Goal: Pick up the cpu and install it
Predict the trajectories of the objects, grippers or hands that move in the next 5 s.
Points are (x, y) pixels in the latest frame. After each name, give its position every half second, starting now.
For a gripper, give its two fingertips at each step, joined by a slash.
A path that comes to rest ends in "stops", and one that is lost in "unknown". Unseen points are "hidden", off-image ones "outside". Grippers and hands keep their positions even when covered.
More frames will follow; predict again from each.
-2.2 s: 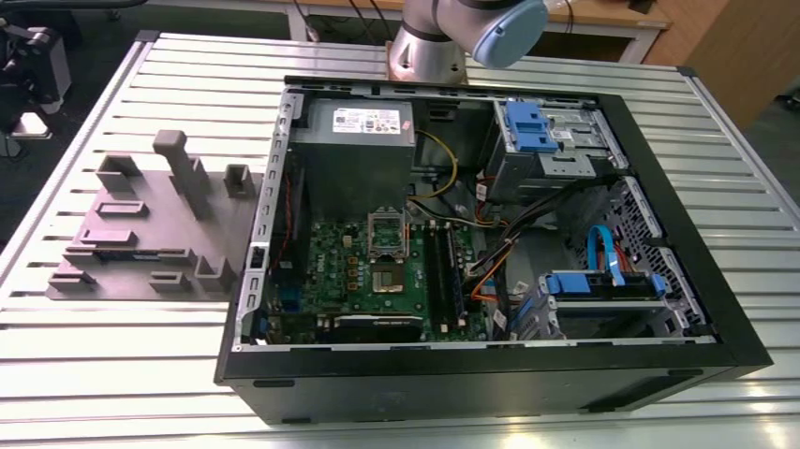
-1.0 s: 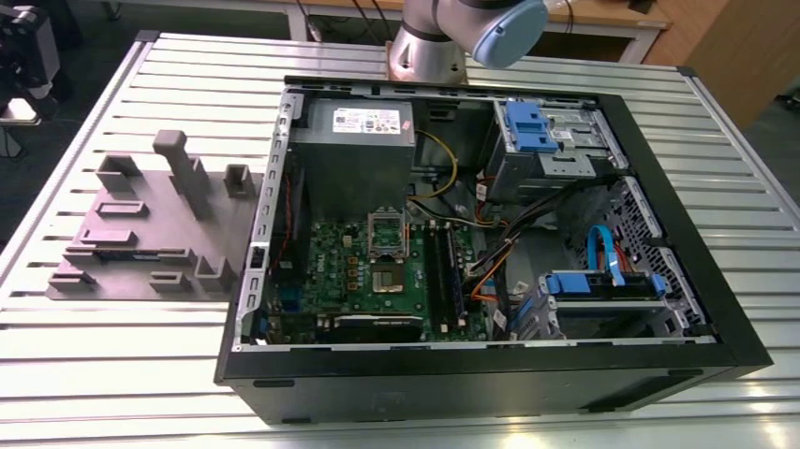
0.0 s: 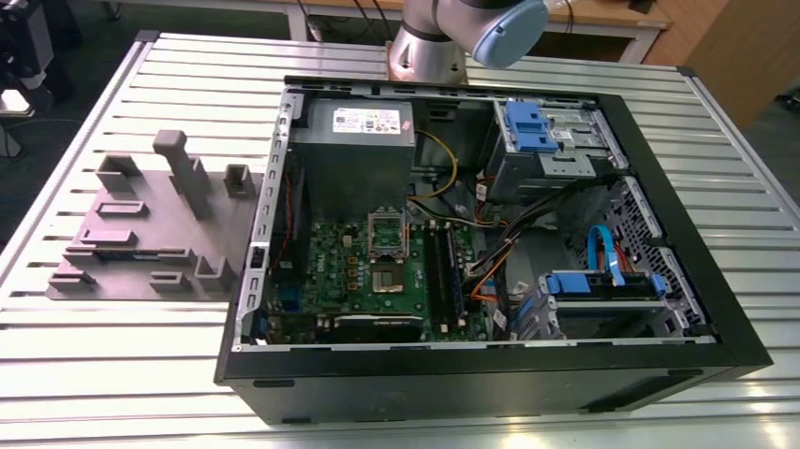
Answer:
square silver CPU: (11, 104) (13, 104) (15, 104) (17, 104) (19, 105) (21, 106) (24, 106) stops
gripper: (39, 111)/outside (39, 110)/outside (43, 111)/outside (45, 111)/(2, 111) (47, 113)/(3, 113) (50, 113)/(6, 113) (51, 113)/(8, 113) (53, 114)/(10, 113) stops

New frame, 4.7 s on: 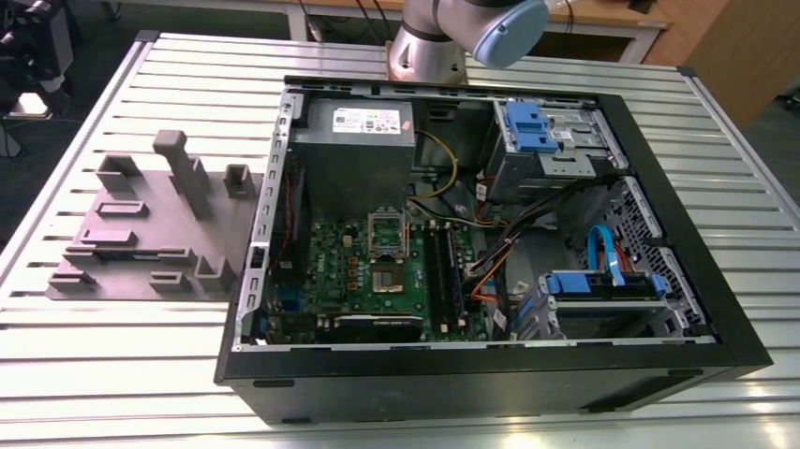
square silver CPU: (29, 106) (31, 106) (32, 106) (35, 106) (40, 106) (49, 107) (58, 107) (67, 108) (77, 108) (84, 109) (86, 109)
gripper: (57, 114)/(13, 113) (58, 114)/(15, 113) (59, 114)/(16, 113) (63, 114)/(20, 114) (66, 114)/(23, 114) (79, 114)/(36, 114) (79, 114)/(36, 114) (99, 115)/(57, 115) (107, 115)/(64, 115) (110, 115)/(68, 115) (113, 115)/(71, 115)

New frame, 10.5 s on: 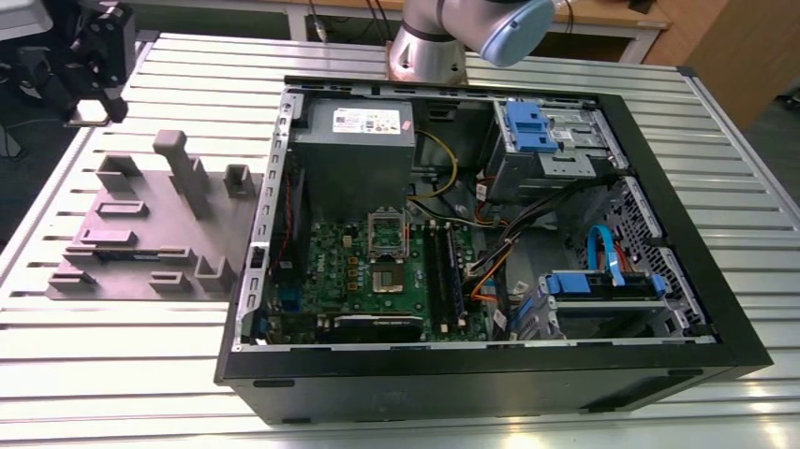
square silver CPU: (89, 114) (103, 116) (117, 118) (131, 120) (156, 122) (180, 124) (200, 126) (218, 127) (237, 128) (255, 129) (269, 130)
gripper: (114, 120)/(70, 120) (127, 121)/(83, 121) (130, 126)/(86, 126) (153, 128)/(109, 127) (179, 129)/(136, 129) (205, 131)/(162, 131) (224, 132)/(181, 132) (243, 133)/(201, 133) (266, 134)/(224, 134) (281, 135)/(240, 134) (291, 135)/(250, 135)

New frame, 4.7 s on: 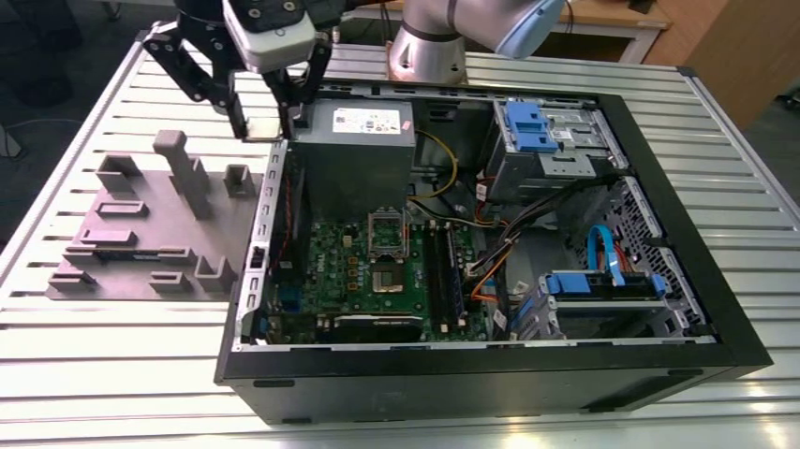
square silver CPU: (262, 130) (275, 130) (290, 131) (308, 132) (322, 134) (331, 140) (340, 145) (352, 148) (365, 150) (378, 151) (391, 153)
gripper: (285, 135)/(244, 135) (295, 135)/(254, 135) (311, 136)/(270, 136) (329, 137)/(288, 136) (347, 137)/(307, 137) (362, 138)/(323, 138) (364, 147)/(324, 147) (375, 153)/(335, 153) (395, 154)/(355, 154) (398, 156)/(359, 154) (414, 157)/(375, 155)

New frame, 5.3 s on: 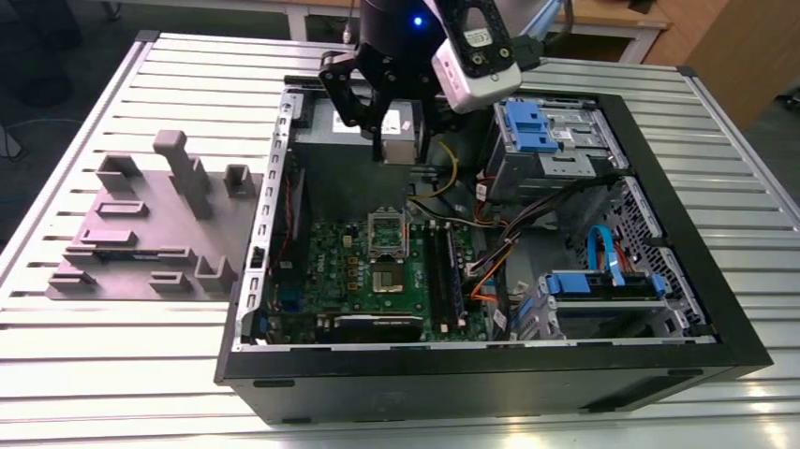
square silver CPU: (399, 153) (400, 153) (401, 153) (401, 153) (401, 157) (400, 167) (399, 175) (398, 182) (398, 190) stops
gripper: (420, 157)/(381, 156) (422, 157)/(383, 156) (422, 158)/(383, 157) (422, 158)/(383, 157) (422, 159)/(383, 158) (421, 172)/(383, 171) (420, 181)/(382, 180) (419, 187)/(382, 187) (418, 194)/(382, 194) stops

